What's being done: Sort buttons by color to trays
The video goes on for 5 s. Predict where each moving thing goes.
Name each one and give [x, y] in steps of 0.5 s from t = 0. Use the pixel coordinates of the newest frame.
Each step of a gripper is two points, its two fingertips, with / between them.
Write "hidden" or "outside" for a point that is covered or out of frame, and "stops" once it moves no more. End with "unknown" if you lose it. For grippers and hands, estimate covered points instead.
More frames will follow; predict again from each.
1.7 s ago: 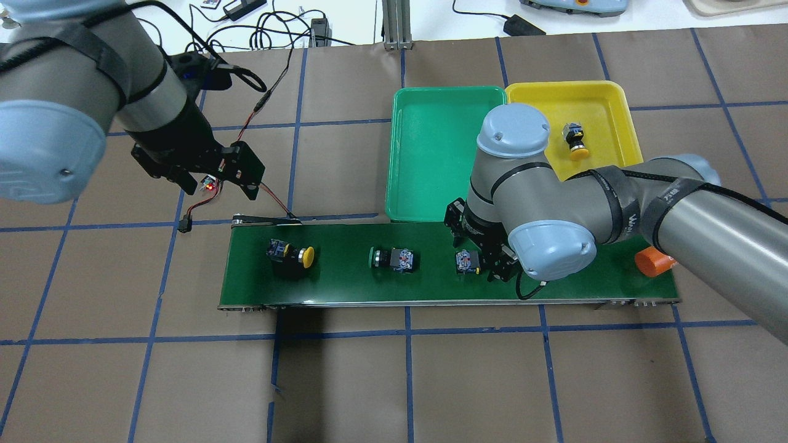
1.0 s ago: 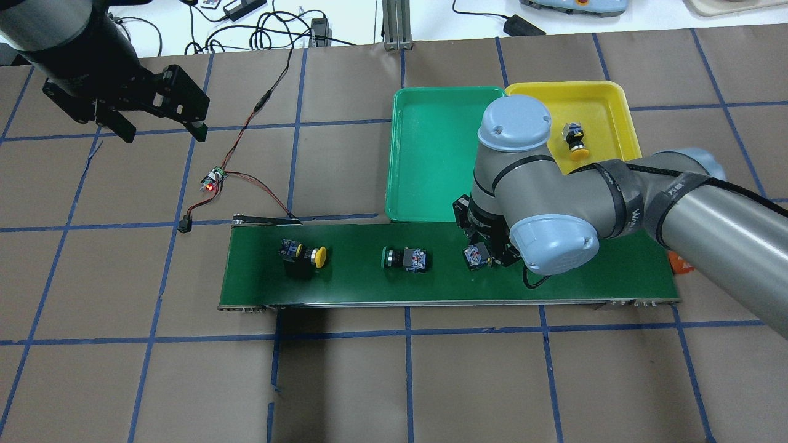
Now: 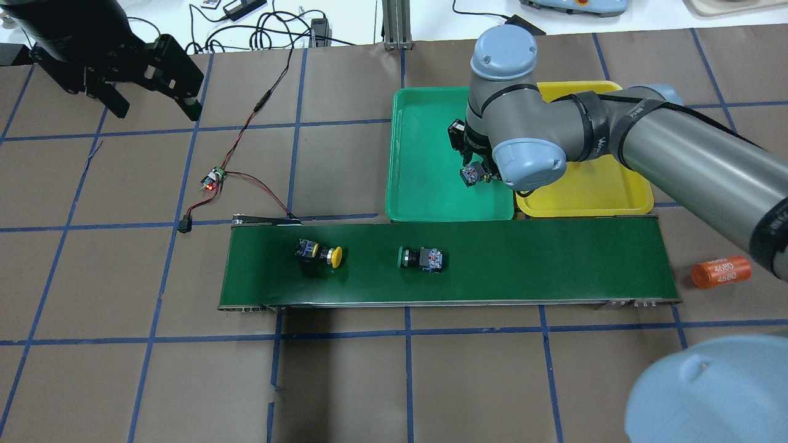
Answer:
green push button: [421, 258] [431, 258] [440, 257] [448, 258] [460, 257] [471, 257] [477, 255] [480, 252] [484, 249] [480, 225] [473, 191]
yellow push button: [319, 253] [328, 253] [338, 253] [346, 253] [358, 253] [368, 253] [377, 253] [385, 253] [393, 252] [403, 252] [413, 252]
robot's left gripper: [123, 110]/[190, 112] [120, 90]/[185, 92] [121, 88]/[185, 90] [123, 90]/[187, 92] [139, 115]/[202, 118] [156, 147]/[219, 153] [154, 156]/[217, 161] [151, 170]/[218, 170] stops
robot's right gripper: [471, 155]/[497, 174] [482, 148]/[522, 176] [495, 180]/[536, 216] [487, 204]/[524, 241] [478, 216]/[511, 252] [477, 226]/[509, 261] [478, 237]/[509, 271] [481, 245]/[507, 273] [483, 237]/[499, 255] [477, 205]/[494, 223] [470, 169]/[486, 184]

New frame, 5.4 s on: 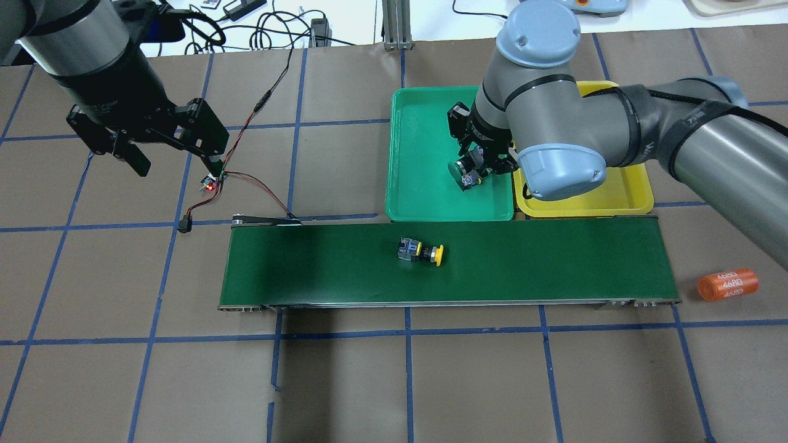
green push button: [468, 165] [465, 172] [458, 203] stops
yellow push button: [421, 252] [430, 251] [439, 251] [448, 251] [456, 251] [464, 250] [473, 250] [478, 247] [481, 240] [501, 206] [554, 167]
robot's right gripper: [466, 151]/[483, 166] [460, 125]/[487, 148] [448, 156]/[487, 186] [448, 198]/[481, 234] [451, 205]/[477, 244] [454, 222]/[481, 260] [457, 231]/[483, 266] [471, 243]/[488, 260] [476, 237]/[488, 248] [506, 193]/[520, 203] [555, 155]/[573, 161]

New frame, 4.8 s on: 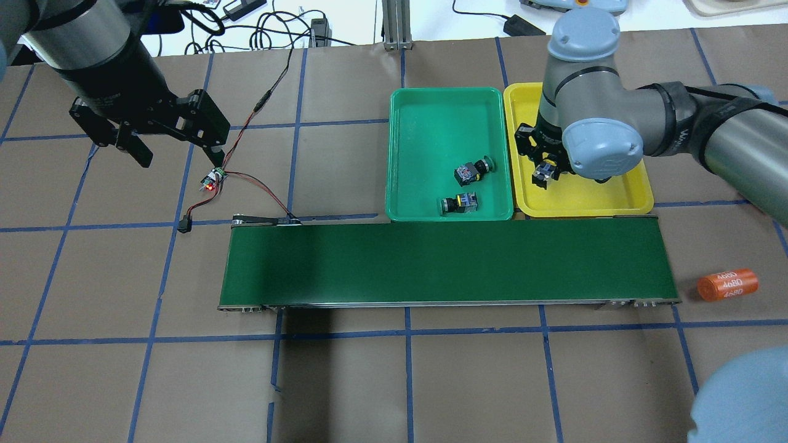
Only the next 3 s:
robot's right gripper: [541, 168]/[558, 175] [559, 137]/[594, 143] [567, 135]/[622, 143] [589, 151]/[659, 157] [558, 188]/[628, 187] [538, 187]/[605, 187] [548, 183]/[616, 182]

